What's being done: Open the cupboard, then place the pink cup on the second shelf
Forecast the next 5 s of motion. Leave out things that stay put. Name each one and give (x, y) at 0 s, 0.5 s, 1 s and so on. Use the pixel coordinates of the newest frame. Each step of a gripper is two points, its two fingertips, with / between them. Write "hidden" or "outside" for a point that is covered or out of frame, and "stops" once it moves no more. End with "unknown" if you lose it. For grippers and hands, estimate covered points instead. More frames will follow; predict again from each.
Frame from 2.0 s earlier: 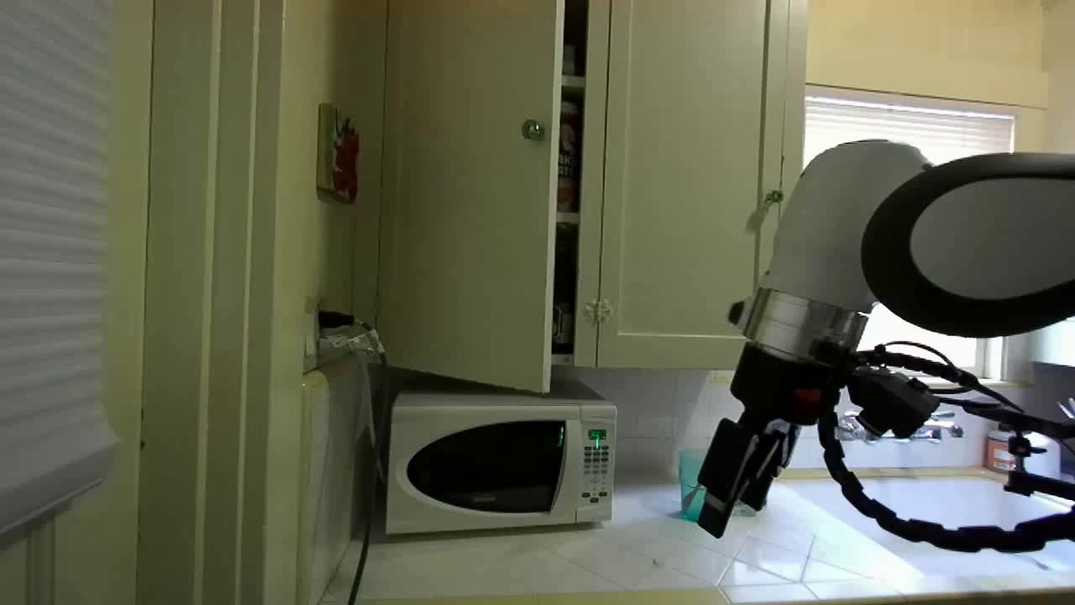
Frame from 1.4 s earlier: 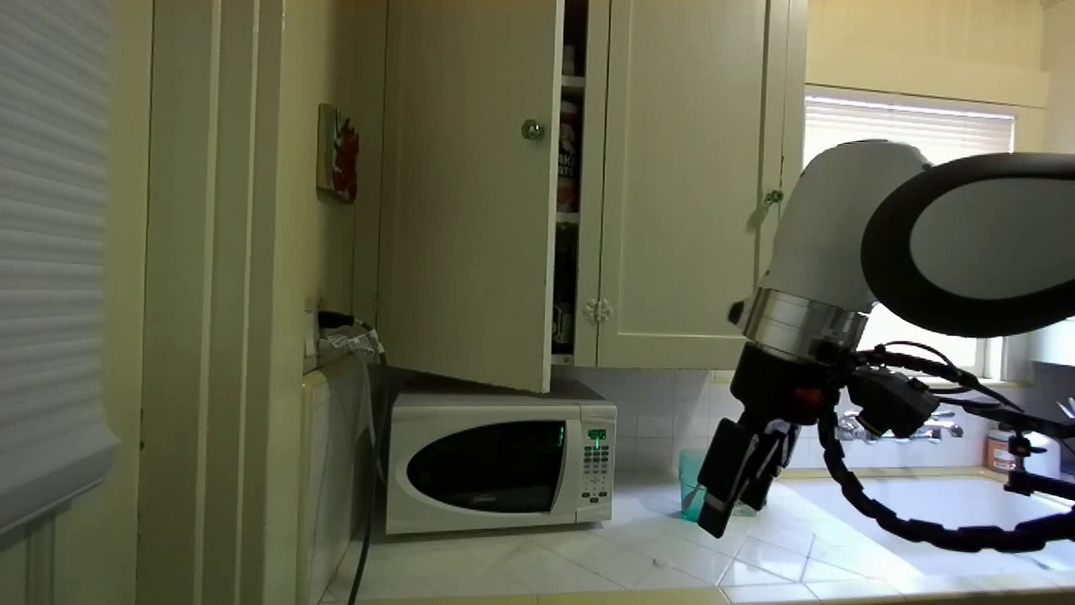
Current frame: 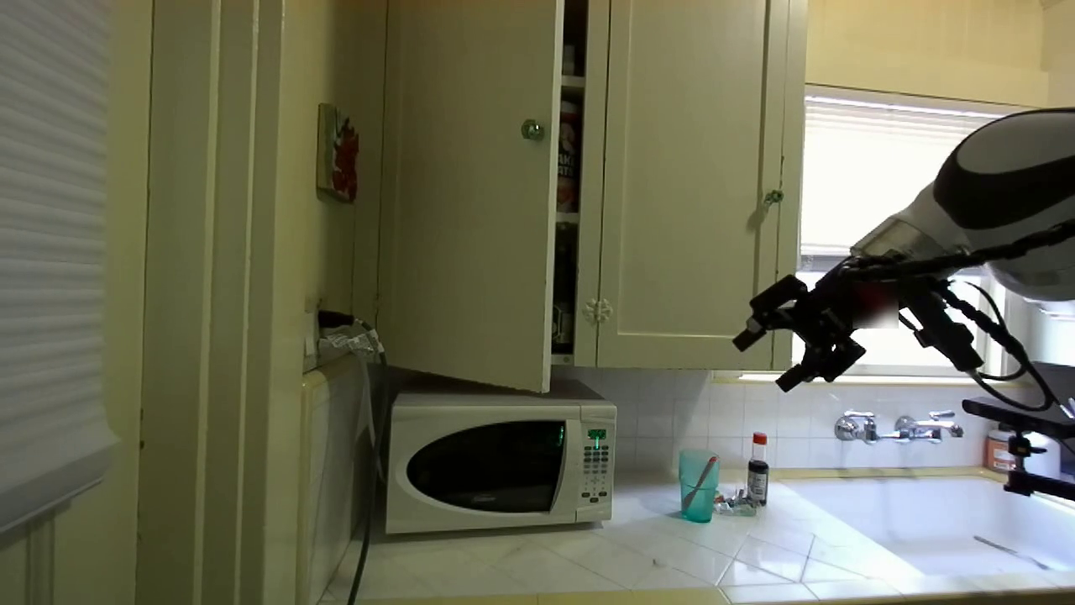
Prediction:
gripper: (777, 389)/(737, 353) (797, 303)/(765, 257) (881, 189)/(838, 154) (884, 181)/(839, 150) (885, 181)/(840, 149) (878, 176)/(832, 150) (840, 167)/(797, 158) (839, 162)/(798, 159) (822, 176)/(782, 169) (819, 194)/(779, 185) (806, 196)/(767, 184)

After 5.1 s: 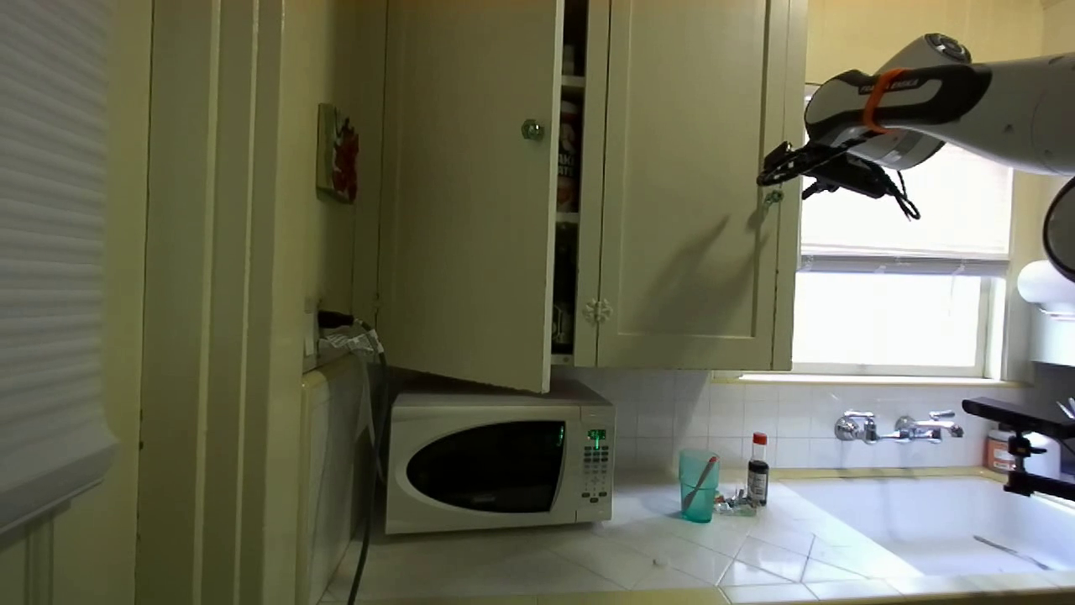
cream cupboard door: (694, 183) (694, 183) (694, 183) (702, 186) (711, 189) (715, 192) (706, 195) (697, 196) (685, 197) (672, 198) (670, 198)
gripper: (803, 195)/(764, 183) (791, 200)/(759, 190) (784, 194)/(771, 190) (799, 187)/(785, 183) (824, 158)/(792, 138) (860, 133)/(842, 90) (923, 97)/(904, 54) (838, 131)/(808, 102) (790, 141)/(763, 110) (814, 154)/(785, 122) (790, 167)/(762, 134)

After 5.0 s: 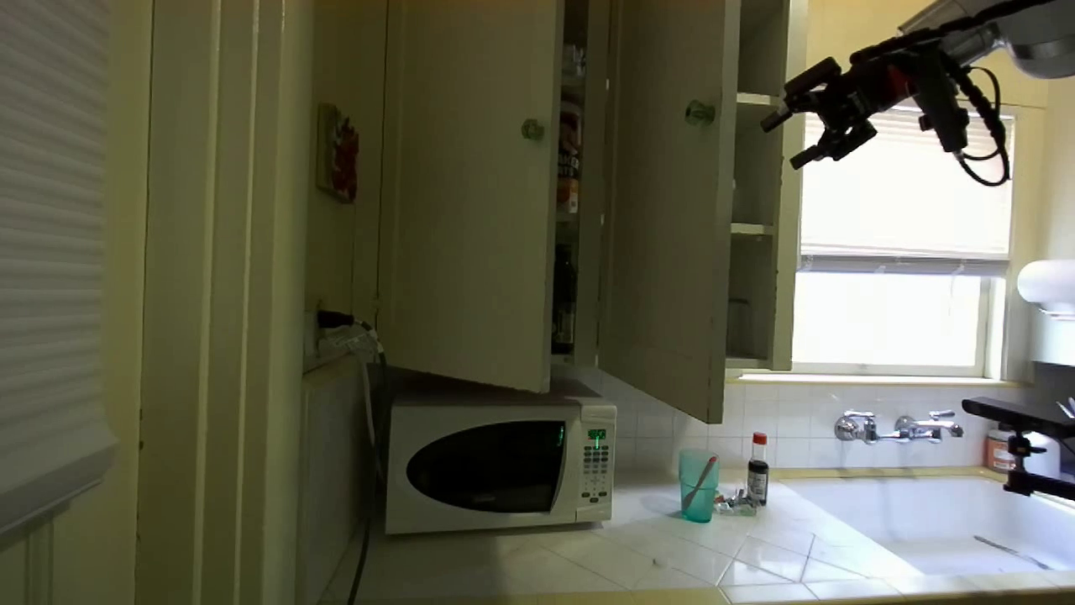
cream cupboard door: (670, 198) (669, 198) (652, 198) stops
gripper: (790, 167)/(762, 134) (741, 160)/(718, 120) (703, 159)/(688, 113) (751, 179)/(728, 146) (814, 221)/(777, 207) (750, 246)/(712, 240) (739, 260)/(700, 255) (735, 288)/(695, 285) (714, 303)/(673, 298) (694, 330)/(654, 321) (700, 360)/(660, 348)

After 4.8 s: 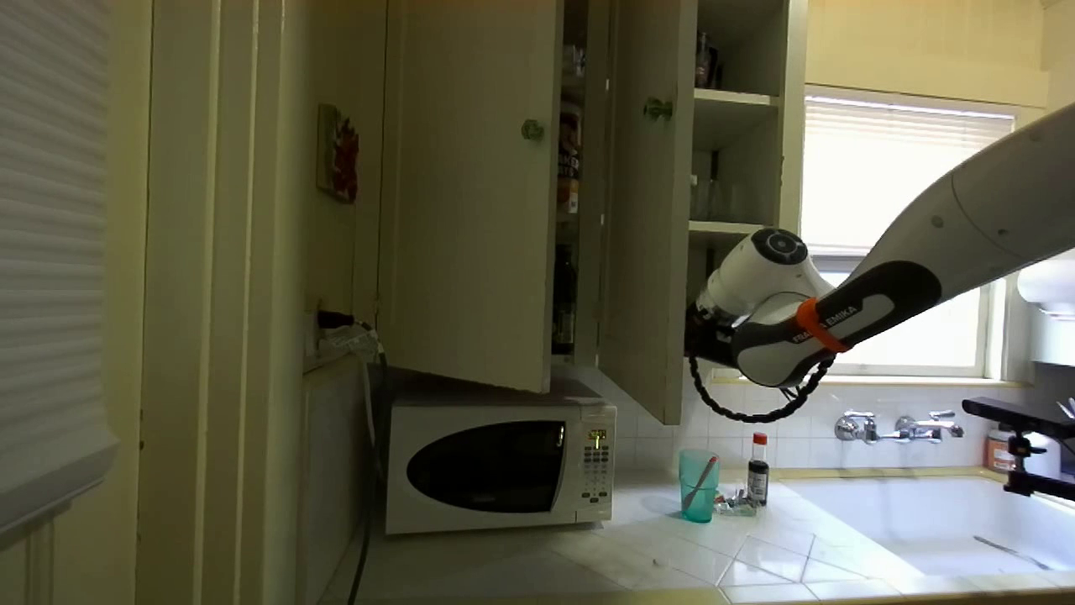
pink cup: (687, 336) (687, 336) (687, 336) (687, 336) (687, 336) (687, 336) (687, 336) hidden hidden (719, 322) (766, 279)
gripper: (701, 351)/(660, 340) (719, 337)/(677, 329) (727, 322)/(685, 323) (724, 341)/(683, 342) (721, 348)/(680, 346) (716, 348)/(676, 345) (708, 346)/(669, 344) (696, 350)/(669, 349) (707, 350)/(679, 350) (745, 342)/(715, 341) (788, 293)/(757, 290)

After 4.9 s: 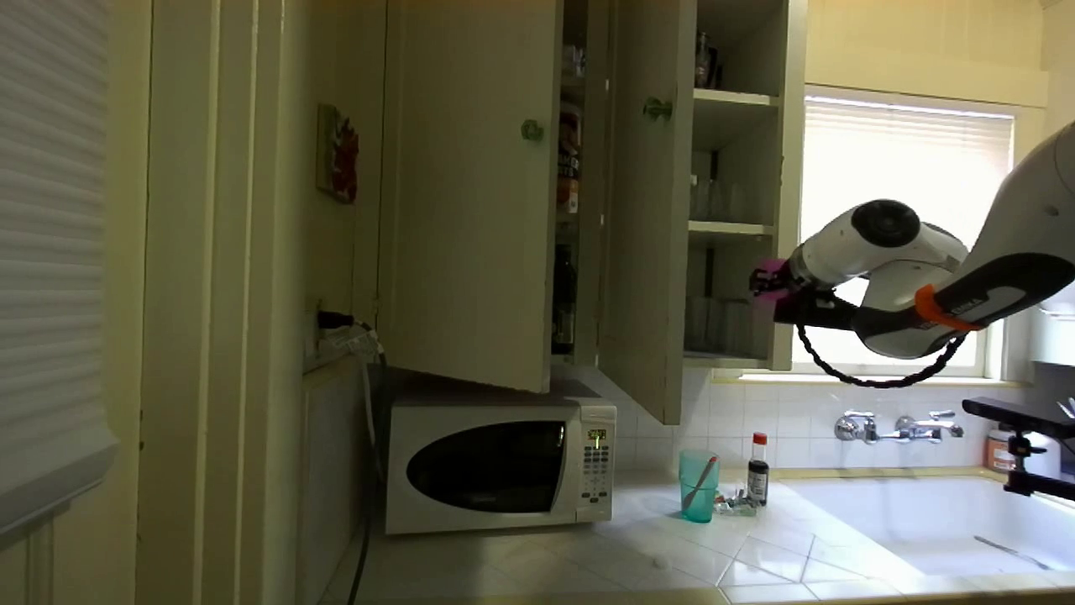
pink cup: (769, 284) (747, 248) (768, 193) (799, 154) (780, 156) (753, 162) (724, 171) (714, 181) (703, 191) (694, 199) (691, 201)
gripper: (786, 296)/(755, 294) (758, 263)/(729, 263) (779, 209)/(750, 209) (814, 173)/(786, 168) (805, 175)/(777, 171) (762, 175)/(734, 179) (738, 183)/(713, 183) (728, 197)/(704, 198) (720, 209)/(696, 212) (706, 215)/(683, 217) (703, 218)/(678, 218)

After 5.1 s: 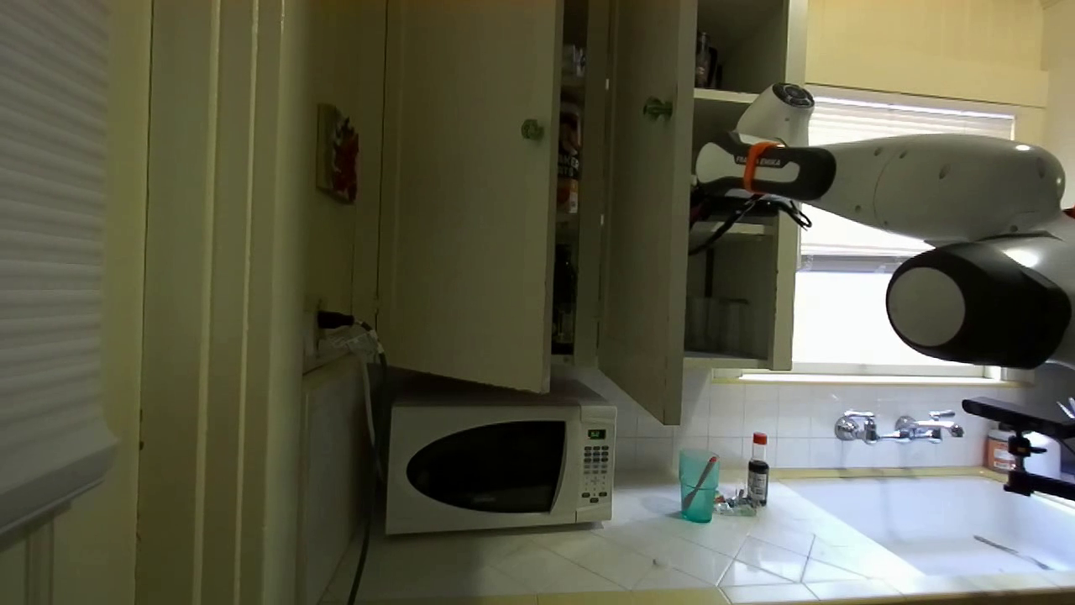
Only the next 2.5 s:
gripper: (702, 218)/(678, 218) (703, 217)/(671, 217) (708, 204)/(673, 204) (728, 190)/(692, 194) (759, 168)/(728, 180) (780, 160)/(753, 176)

